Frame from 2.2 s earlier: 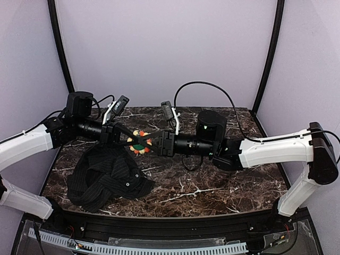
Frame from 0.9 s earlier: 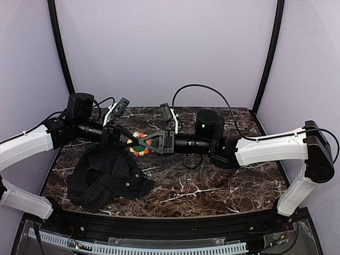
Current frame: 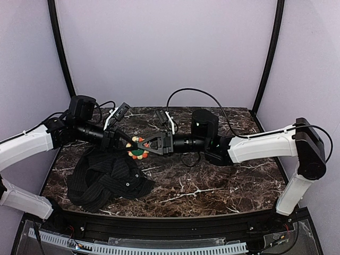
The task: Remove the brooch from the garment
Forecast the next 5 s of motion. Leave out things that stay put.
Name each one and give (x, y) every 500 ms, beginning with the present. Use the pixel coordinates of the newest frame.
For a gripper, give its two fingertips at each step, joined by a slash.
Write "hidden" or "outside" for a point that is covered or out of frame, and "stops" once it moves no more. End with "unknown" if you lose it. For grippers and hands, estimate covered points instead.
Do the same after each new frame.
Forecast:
flower brooch with green back: (138, 148) (138, 151) (138, 153) (141, 155) (144, 157) (144, 155) (144, 153) stops
left gripper: (137, 147)/(137, 146) (137, 150)/(137, 149) (137, 153)/(137, 151) (141, 154)/(141, 153) (144, 156)/(144, 154) (144, 154)/(144, 153) (143, 152)/(143, 150) stops
right gripper: (138, 145)/(138, 143) (138, 148)/(138, 146) (138, 150)/(138, 148) (137, 148)/(138, 146) (137, 146)/(138, 144) (139, 147)/(139, 145) (140, 149)/(141, 146) (141, 150)/(142, 147) (141, 149)/(142, 147) (144, 151)/(145, 148) (147, 154)/(149, 150)

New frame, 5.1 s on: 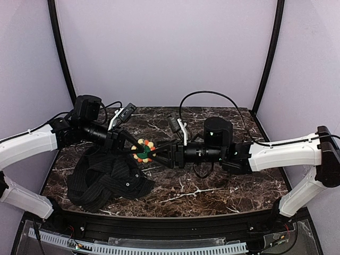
flower brooch with green back: (143, 151) (143, 151) (143, 151) (143, 151) (143, 151) (142, 153) (142, 156) (142, 158) (142, 160) stops
left gripper: (143, 150)/(143, 149) (143, 150)/(143, 149) (143, 150)/(143, 149) (143, 150)/(143, 149) (143, 150)/(143, 149) (142, 152)/(142, 151) (142, 155)/(142, 153) (142, 157)/(142, 156) (141, 159)/(141, 158) stops
right gripper: (148, 155)/(150, 150) (144, 153)/(146, 149) (140, 150)/(142, 147) (141, 150)/(143, 147) (143, 149)/(143, 148) (142, 151)/(142, 150) (143, 153)/(143, 152) (143, 156)/(143, 154) (142, 157)/(142, 156) stops

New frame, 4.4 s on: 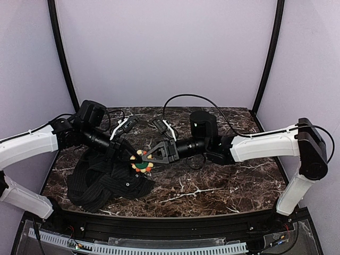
left gripper: (141, 160)/(141, 159) (141, 161)/(141, 160) (141, 163)/(141, 161) (143, 161)/(143, 160) (144, 158)/(144, 157) (144, 157)/(144, 155) (143, 156)/(143, 153) (141, 154)/(141, 148) (142, 153)/(141, 147) (143, 152)/(143, 148) (144, 150)/(144, 147)

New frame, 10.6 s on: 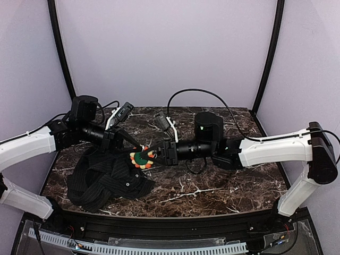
right gripper: (141, 156)/(141, 154) (140, 156)/(141, 155) (139, 157)/(140, 155) (140, 157)/(140, 155) (141, 157)/(141, 155) (140, 158)/(141, 156) (139, 159)/(140, 157) (139, 158)/(139, 156) (138, 157)/(138, 155) (143, 153)/(144, 150) (150, 148)/(151, 145)

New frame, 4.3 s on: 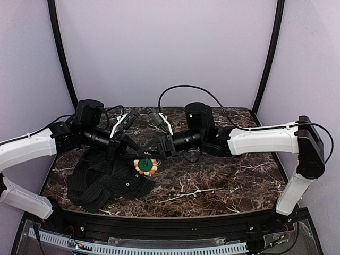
flower brooch with green back: (146, 164) (145, 156) (142, 143) (140, 138) (141, 141) (144, 142) (145, 142) (148, 131) (152, 124) (155, 127) (155, 130)
left gripper: (146, 156)/(146, 154) (145, 148)/(145, 147) (141, 136)/(141, 134) (139, 131)/(139, 129) (140, 136)/(140, 134) (142, 138)/(142, 136) (144, 138)/(143, 137) (146, 127)/(145, 124) (150, 120)/(149, 118) (153, 122)/(153, 120) (154, 125)/(154, 123)
right gripper: (137, 154)/(138, 152) (153, 152)/(154, 148) (145, 142)/(147, 139) (141, 137)/(142, 135) (141, 139)/(142, 137) (143, 140)/(144, 138) (144, 141)/(145, 139) (152, 134)/(155, 130) (151, 131)/(156, 125) (149, 129)/(154, 125) (148, 127)/(151, 125)

